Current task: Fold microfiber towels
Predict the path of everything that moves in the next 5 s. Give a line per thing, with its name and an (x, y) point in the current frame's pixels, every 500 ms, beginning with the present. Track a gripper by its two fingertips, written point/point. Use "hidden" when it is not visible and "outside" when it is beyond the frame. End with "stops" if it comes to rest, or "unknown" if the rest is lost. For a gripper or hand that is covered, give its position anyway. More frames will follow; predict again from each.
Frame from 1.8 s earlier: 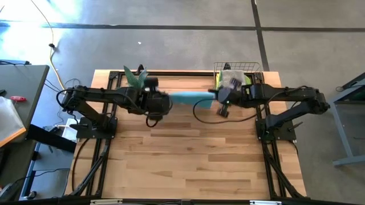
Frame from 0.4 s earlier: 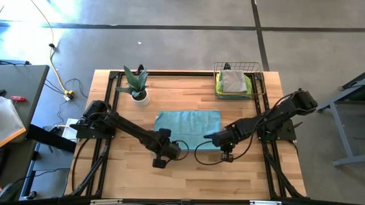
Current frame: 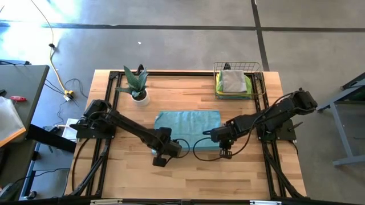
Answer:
light blue microfiber towel: (188, 132) (188, 135) (187, 138) (188, 135) (189, 136) (191, 137) (192, 138) (192, 138) (192, 138) (191, 137) (190, 134)
robot's left gripper: (166, 148)/(166, 148) (168, 153)/(168, 153) (169, 158)/(169, 159) (164, 144)/(164, 146) (165, 140)/(165, 143) (165, 136)/(165, 138) (167, 135)/(167, 138) (167, 149)/(168, 152) (167, 149)/(168, 151) (163, 142)/(164, 144) (166, 117)/(166, 119)
robot's right gripper: (221, 148)/(221, 148) (224, 157)/(224, 154) (222, 155)/(222, 150) (212, 132)/(212, 127) (217, 136)/(218, 131) (220, 137)/(221, 133) (223, 149)/(225, 146) (218, 128)/(217, 123) (216, 121)/(214, 117) (221, 130)/(220, 126) (212, 145)/(213, 141)

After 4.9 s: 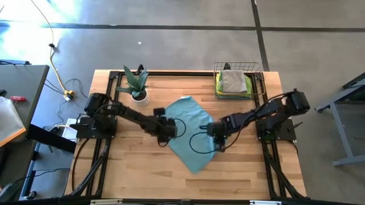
robot's left gripper: (165, 121)/(165, 123) (175, 104)/(175, 107) (182, 134)/(182, 136) (177, 138)/(178, 140) (174, 135)/(175, 137) (171, 124)/(172, 127) (172, 138)/(172, 140) (167, 158)/(165, 163) (167, 159)/(166, 166) (167, 159)/(165, 165) (165, 156)/(163, 162)
robot's right gripper: (215, 142)/(216, 138) (208, 146)/(209, 142) (210, 130)/(208, 126) (203, 117)/(202, 113) (205, 122)/(204, 118) (203, 132)/(204, 128) (206, 128)/(207, 123) (207, 157)/(207, 152) (211, 171)/(210, 162) (215, 170)/(213, 162) (215, 165)/(213, 157)

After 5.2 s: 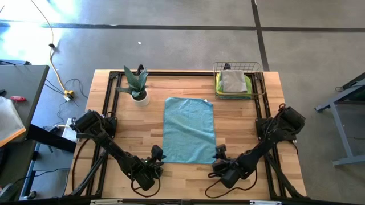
light blue microfiber towel: (189, 131) (189, 131) (189, 131) (188, 139) (187, 147) (188, 139) (189, 133) (189, 129) (189, 123) stops
robot's left gripper: (165, 156)/(163, 161) (165, 155)/(163, 160) (164, 159)/(163, 160) (164, 169)/(164, 169) (164, 165)/(164, 165) (164, 137)/(164, 137) (168, 124)/(168, 124) (166, 116)/(166, 116) (166, 107)/(166, 107) (166, 107)/(166, 107) (162, 99)/(162, 102)
robot's right gripper: (214, 164)/(213, 157) (212, 163)/(211, 157) (211, 161)/(211, 158) (211, 171)/(211, 171) (213, 166)/(213, 166) (213, 136)/(213, 136) (210, 123)/(210, 123) (212, 118)/(212, 118) (210, 109)/(210, 109) (207, 109)/(207, 109) (214, 112)/(214, 107)

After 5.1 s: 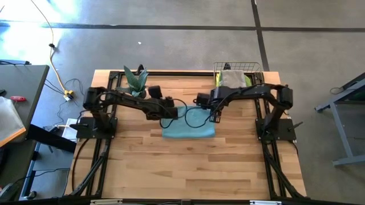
light blue microfiber towel: (189, 122) (189, 122) (188, 127) (188, 130) (188, 132) (188, 132) (188, 132) (189, 133) (190, 133) (196, 129) (196, 128)
robot's left gripper: (159, 93)/(160, 97) (170, 117)/(170, 121) (167, 123)/(168, 126) (167, 138)/(168, 141) (171, 133)/(171, 136) (167, 131)/(168, 135) (168, 131)/(169, 135) (170, 131)/(171, 135) (170, 132)/(171, 135) (170, 133)/(171, 137) (170, 137)/(171, 140)
robot's right gripper: (215, 111)/(216, 106) (207, 121)/(209, 117) (207, 123)/(209, 119) (208, 129)/(210, 125) (214, 136)/(217, 132) (212, 125)/(218, 122) (205, 126)/(211, 123) (204, 126)/(207, 124) (206, 125)/(206, 125) (213, 118)/(213, 118) (210, 119)/(210, 119)

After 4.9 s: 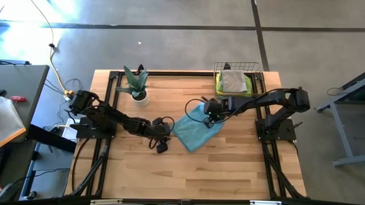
light blue microfiber towel: (197, 127) (193, 130) (191, 131) (188, 133) (186, 134) (185, 134) (185, 134) (185, 135) stops
robot's left gripper: (170, 136)/(171, 139) (170, 137)/(170, 141) (169, 141)/(169, 144) (169, 140)/(169, 144) (169, 135)/(170, 139) (169, 135)/(170, 138) (169, 135)/(169, 138) (166, 145)/(166, 149) (175, 128)/(176, 132) (171, 134)/(172, 137) (173, 139)/(175, 142)
robot's right gripper: (212, 116)/(212, 116) (199, 126)/(199, 126) (191, 130)/(191, 130) (188, 134)/(188, 134) (184, 134)/(184, 134) (181, 135)/(181, 135) (179, 142)/(183, 138) (191, 135)/(194, 129) (191, 139)/(194, 133) (192, 140)/(195, 135) (198, 124)/(200, 118)

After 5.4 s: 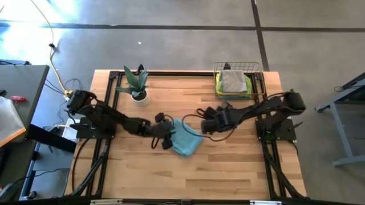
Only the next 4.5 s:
light blue microfiber towel: (184, 137) (181, 137) (185, 135) (187, 134) (187, 134) (188, 134) (189, 135) (190, 135) (198, 120) (209, 95)
robot's left gripper: (175, 129)/(176, 133) (174, 130)/(173, 134) (171, 131)/(171, 134) (177, 133)/(178, 136) (178, 130)/(179, 133) (178, 132)/(179, 135) (179, 131)/(180, 135) (180, 130)/(181, 133) (183, 131)/(184, 135) (182, 126)/(183, 130)
robot's right gripper: (210, 116)/(214, 110) (199, 138)/(203, 135) (195, 139)/(199, 136) (197, 126)/(200, 122) (206, 131)/(210, 127) (199, 132)/(204, 129) (195, 137)/(200, 134) (196, 135)/(196, 135) (203, 120)/(203, 120) (210, 85)/(210, 85)

